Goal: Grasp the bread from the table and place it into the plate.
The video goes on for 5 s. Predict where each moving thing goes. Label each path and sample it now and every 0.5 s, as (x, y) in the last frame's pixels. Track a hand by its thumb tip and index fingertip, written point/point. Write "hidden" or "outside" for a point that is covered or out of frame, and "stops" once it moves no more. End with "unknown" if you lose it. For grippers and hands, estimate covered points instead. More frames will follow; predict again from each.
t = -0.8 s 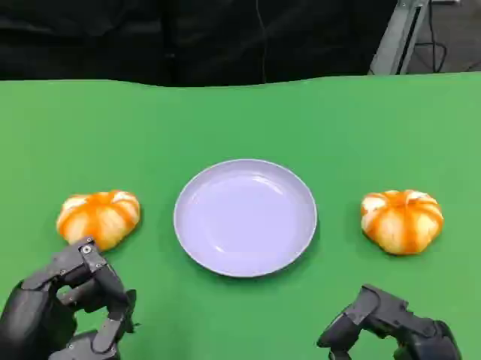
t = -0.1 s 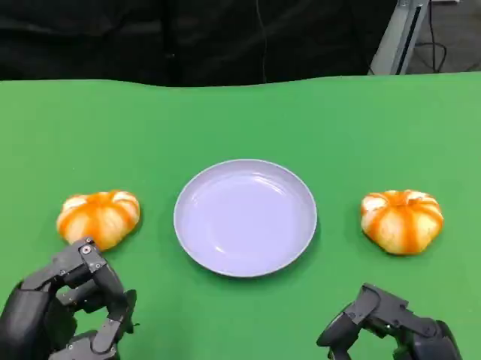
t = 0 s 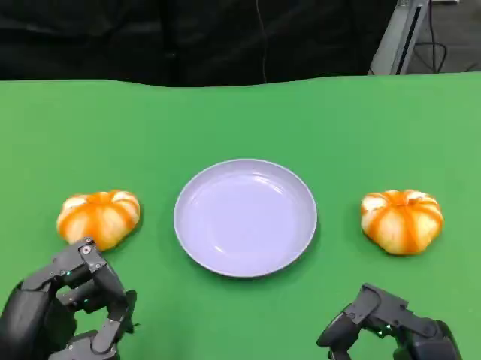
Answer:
orange striped bread bun: (98, 220) (98, 220) (98, 220) (98, 220) (98, 220) (99, 218) (99, 215) (135, 156) (189, 155) (229, 169) (245, 184)
left robot hand: (132, 292)/(128, 316) (129, 289)/(132, 246) (126, 283)/(134, 191) (123, 271)/(132, 195) (121, 258)/(129, 198) (116, 249)/(130, 201) (111, 244)/(133, 204) (149, 182)/(164, 146) (199, 181)/(219, 147) (236, 195)/(259, 161) (252, 210)/(276, 177)
right robot hand: (333, 353)/(319, 343) (333, 353)/(318, 343) (332, 353)/(318, 343) (334, 355)/(319, 346) (335, 357)/(320, 348) (334, 358)/(319, 349) (332, 358)/(317, 349) (329, 358)/(314, 349) (330, 358)/(315, 350) stops

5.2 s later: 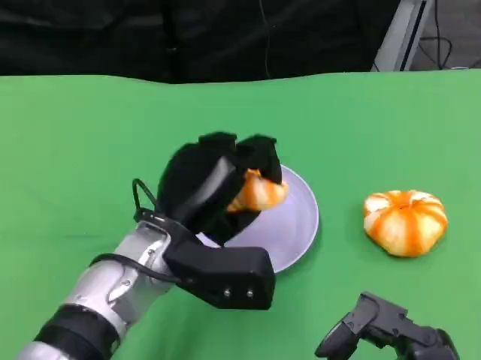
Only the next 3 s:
orange striped bread bun: (247, 188) (249, 215) (247, 232) stops
left robot hand: (255, 214)/(280, 182) (256, 240)/(285, 202) (260, 246)/(282, 166) (251, 244)/(266, 152) (212, 243)/(232, 186) (150, 270)/(171, 272) (134, 310)/(140, 313)

